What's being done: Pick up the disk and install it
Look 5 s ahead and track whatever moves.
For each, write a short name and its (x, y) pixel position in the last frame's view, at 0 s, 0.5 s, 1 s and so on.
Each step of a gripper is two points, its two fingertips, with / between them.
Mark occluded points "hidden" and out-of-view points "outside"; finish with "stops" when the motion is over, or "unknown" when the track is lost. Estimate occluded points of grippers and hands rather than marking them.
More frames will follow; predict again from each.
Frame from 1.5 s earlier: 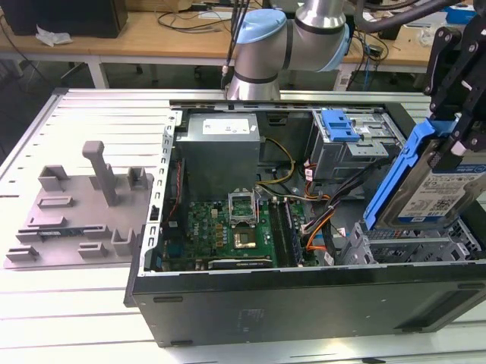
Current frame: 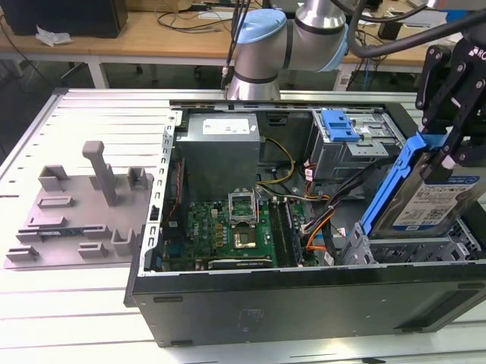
hard disk in blue caddy: (428, 192) (426, 196) (424, 201) (422, 205) (421, 207) (419, 210) (417, 214) (415, 217) (408, 226) (398, 240) (390, 250)
gripper: (420, 158)/(432, 177) (418, 162)/(430, 181) (417, 166)/(428, 185) (416, 171)/(428, 190) (415, 175)/(427, 194) (414, 178)/(426, 197) (412, 182)/(423, 201) (410, 185)/(421, 205) (408, 188)/(419, 208) (405, 184)/(421, 213) (405, 184)/(421, 213)

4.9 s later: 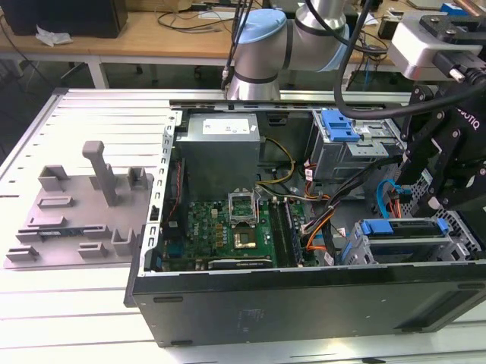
gripper: (405, 184)/(421, 213) (405, 184)/(421, 213) (405, 184)/(421, 213) (401, 179)/(418, 205) (393, 165)/(409, 188) (391, 162)/(408, 181) (395, 165)/(414, 182) (396, 164)/(415, 180) (402, 162)/(421, 176) (406, 162)/(426, 175) (405, 154)/(425, 162)

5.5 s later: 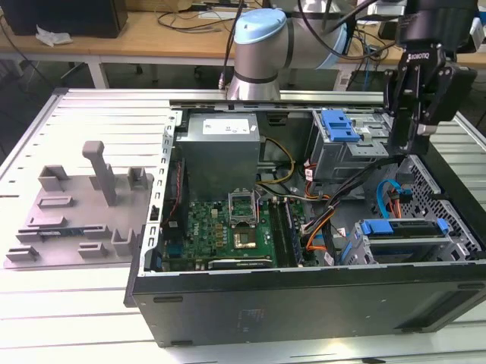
gripper: (399, 146)/(417, 153) (402, 144)/(420, 151) (405, 149)/(423, 157) (402, 154)/(417, 162) (403, 155)/(418, 163) (404, 156)/(419, 164) (408, 158)/(423, 165) (408, 160)/(422, 167) (402, 163)/(415, 170) (402, 165)/(414, 171) (406, 168)/(417, 173)

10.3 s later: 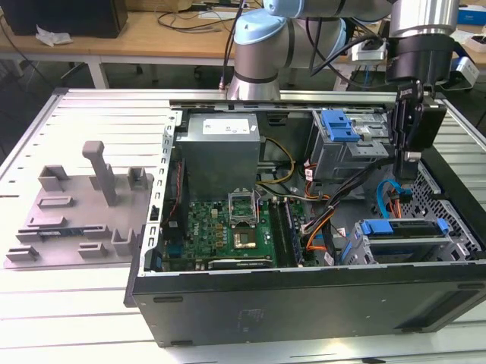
gripper: (404, 176)/(410, 178) (406, 177)/(407, 177) (406, 177)/(408, 178) (407, 177)/(409, 178) (410, 179)/(412, 180) (414, 184)/(416, 185) (417, 184)/(420, 185) (419, 184)/(421, 186) (423, 190)/(425, 191) (426, 190)/(429, 192) (422, 188)/(424, 190)

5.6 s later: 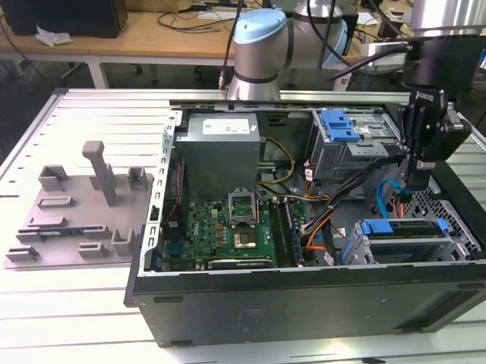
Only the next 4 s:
gripper: (416, 183)/(419, 185) (419, 184)/(422, 186) (425, 192)/(427, 195) (425, 196)/(428, 198) (424, 197)/(427, 200) (421, 197)/(423, 200) (421, 198)/(423, 202) (425, 203)/(427, 207) (427, 206)/(429, 210)

